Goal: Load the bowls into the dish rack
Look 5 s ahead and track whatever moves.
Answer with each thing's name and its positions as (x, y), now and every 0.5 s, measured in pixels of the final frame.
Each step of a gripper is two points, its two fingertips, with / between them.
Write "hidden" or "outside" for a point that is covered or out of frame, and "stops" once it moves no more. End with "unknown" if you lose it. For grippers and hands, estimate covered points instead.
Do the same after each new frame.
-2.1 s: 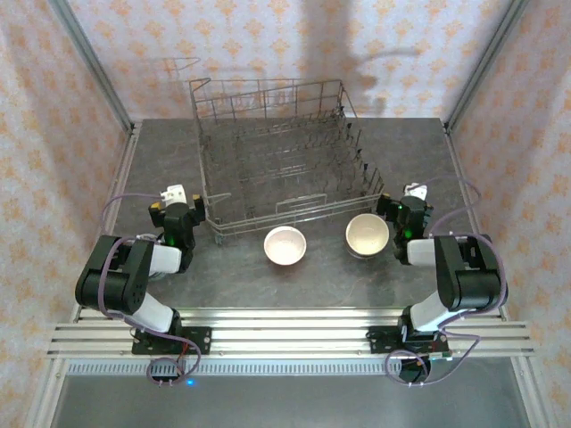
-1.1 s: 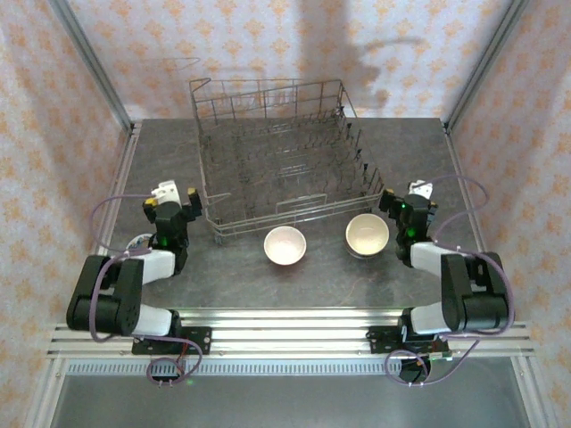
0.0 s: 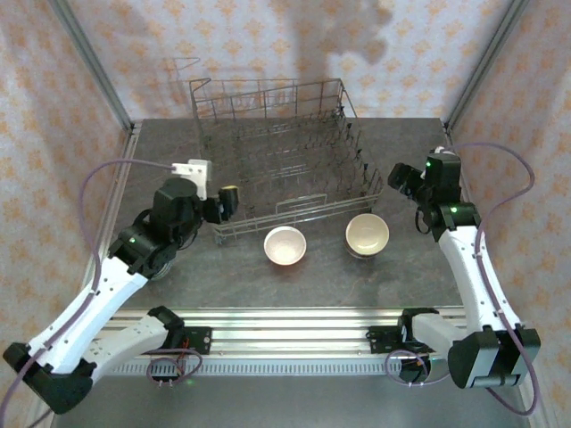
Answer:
cream bowl: (367, 235) (367, 235) (367, 235) (367, 235) (367, 235) (366, 233) (365, 225) (376, 207) hidden hidden (357, 139)
robot's left gripper: (202, 185)/(231, 188) (295, 222)/(319, 235) (325, 230)/(348, 242) (314, 218)/(340, 230) (290, 200)/(319, 209) (287, 197)/(316, 207) (284, 192)/(315, 203) (234, 164)/(269, 166) (158, 166)/(191, 154) (151, 189)/(179, 173) (162, 198)/(188, 183)
robot's right gripper: (399, 172)/(427, 185) (397, 186)/(420, 197) (394, 223)/(410, 232) (388, 232)/(398, 237) (381, 233)/(392, 238) (382, 230)/(386, 231) (385, 228)/(385, 228) (397, 215)/(397, 215) (401, 153)/(401, 153) (380, 131)/(380, 131) (371, 135)/(371, 135)

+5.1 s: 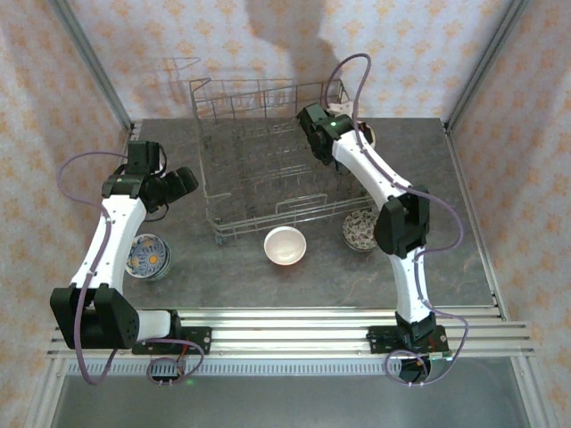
cream bowl: (357, 139) (352, 143) (353, 145) (352, 148) (348, 150) (345, 155) (341, 163) (342, 166) stops
robot's left gripper: (163, 198)/(189, 183) (166, 199)/(192, 185) (170, 202)/(196, 188) (173, 207)/(198, 194) (173, 209)/(198, 195) (173, 210)/(198, 196) (173, 211)/(197, 196) (173, 210)/(198, 196) (169, 208)/(196, 195) stops
robot's right gripper: (370, 135)/(370, 135) (363, 137)/(363, 137) (361, 138)/(361, 138) (356, 139)/(356, 139) (349, 140)/(350, 139) (340, 152)/(344, 148) (339, 162)/(347, 154) (338, 165)/(363, 151) (336, 169)/(364, 156) (324, 165)/(353, 154) (310, 165)/(340, 158)

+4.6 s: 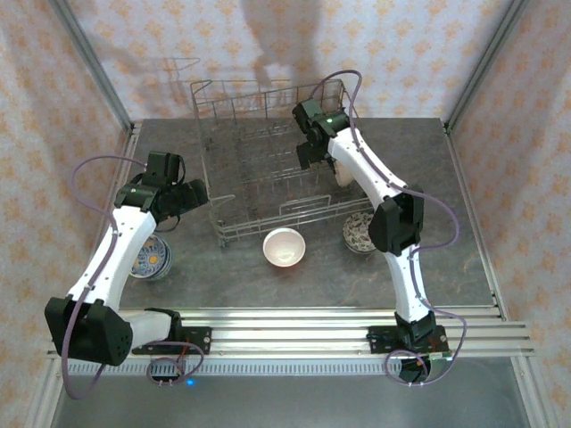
red bowl with black floral interior: (363, 232) (363, 232) (363, 232) (363, 232) (363, 232) (363, 231) (361, 232) (358, 234) (356, 236) (359, 231) (373, 223)
robot's left gripper: (172, 207)/(200, 195) (173, 205)/(201, 193) (179, 192)/(207, 182) (178, 187)/(207, 178) (177, 187)/(206, 178) (177, 185)/(206, 176) stops
robot's right gripper: (313, 161)/(343, 151) (315, 168)/(344, 161) (361, 204)/(383, 205) (369, 226)/(386, 229) (373, 225)/(389, 227) (374, 222)/(385, 224) (375, 229)/(382, 230) (375, 242)/(378, 243) (377, 241)/(377, 241) (380, 236)/(380, 236) (395, 229)/(395, 229)

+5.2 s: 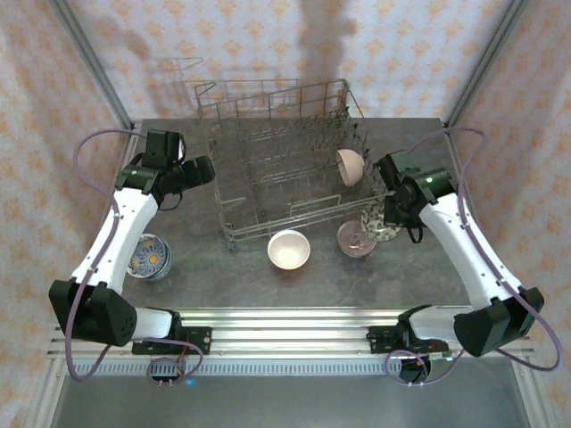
red bowl with black floral interior: (382, 220) (381, 168) hidden (341, 142) (342, 142) (345, 138) (347, 141) (346, 147) (337, 154) (333, 160) (333, 167)
robot's left gripper: (178, 179)/(207, 170) (178, 178)/(207, 169) (173, 179)/(201, 168) (171, 182)/(197, 172) (176, 202)/(195, 195) (197, 219)/(212, 215) (212, 224)/(226, 220) (209, 220)/(224, 216) (204, 215)/(218, 210) stops
robot's right gripper: (406, 219)/(406, 219) (408, 164)/(408, 164) (362, 133)/(362, 133) (350, 140)/(350, 140) (350, 143)/(350, 143) (354, 136)/(354, 136) (352, 139)/(352, 139) (352, 144)/(352, 144) (341, 152)/(341, 152) (338, 156)/(339, 155) (332, 166)/(338, 162)

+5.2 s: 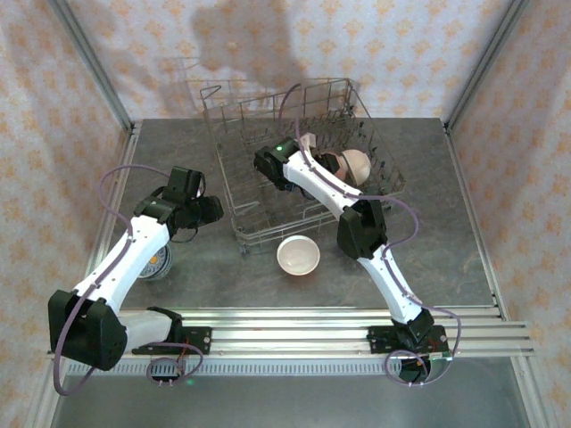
mauve bowl: hidden hidden (357, 239) (357, 239) (357, 239) (357, 239) (359, 239) (361, 240) (377, 225) (418, 207) hidden
robot's left gripper: (202, 215)/(217, 210) (202, 215)/(217, 209) (199, 203)/(217, 197) (192, 183)/(212, 177) (193, 178)/(214, 173) (193, 179)/(214, 173) (193, 179)/(214, 173) (194, 178)/(216, 173) (194, 177)/(216, 172) (186, 178)/(208, 172) (185, 197)/(206, 191)
robot's right gripper: (330, 168)/(338, 164) (326, 177)/(340, 168) (323, 153)/(352, 143) (378, 184)/(406, 183) (380, 232)/(400, 236) (370, 243)/(384, 247) (371, 248)/(378, 250) (381, 244)/(381, 244) (399, 228)/(399, 228) (443, 206)/(443, 206) (393, 140)/(393, 140)

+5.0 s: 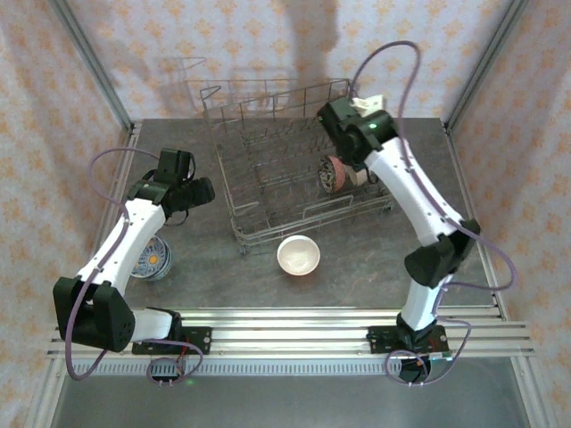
cream bowl: (358, 167) (358, 167) (364, 166) (370, 166) stops
red bowl with black floral interior: (332, 174) (332, 174) (340, 173) (348, 173) stops
mauve bowl: hidden (346, 134) (345, 137) (345, 140) (343, 151) (342, 158) (340, 161) (337, 163) (334, 169) (334, 174) hidden
white bowl: (298, 255) (298, 255) (303, 259) (308, 263) stops
wire dish rack: (300, 166) (300, 166) (306, 166) (312, 167) stops
robot's left gripper: (185, 198)/(206, 191) (195, 212)/(215, 205) (205, 218)/(225, 212) (219, 220)/(239, 215) (224, 218)/(244, 215) (215, 202)/(237, 197) (211, 201)/(232, 196) stops
robot's right gripper: (391, 139)/(391, 139) (354, 134)/(354, 134) (353, 132)/(353, 132) (356, 134)/(356, 134) (351, 148)/(351, 148) (350, 155)/(350, 155) (347, 156)/(347, 156) (342, 161)/(343, 159) (338, 169)/(340, 168) (335, 177)/(340, 174) (325, 176)/(341, 166)

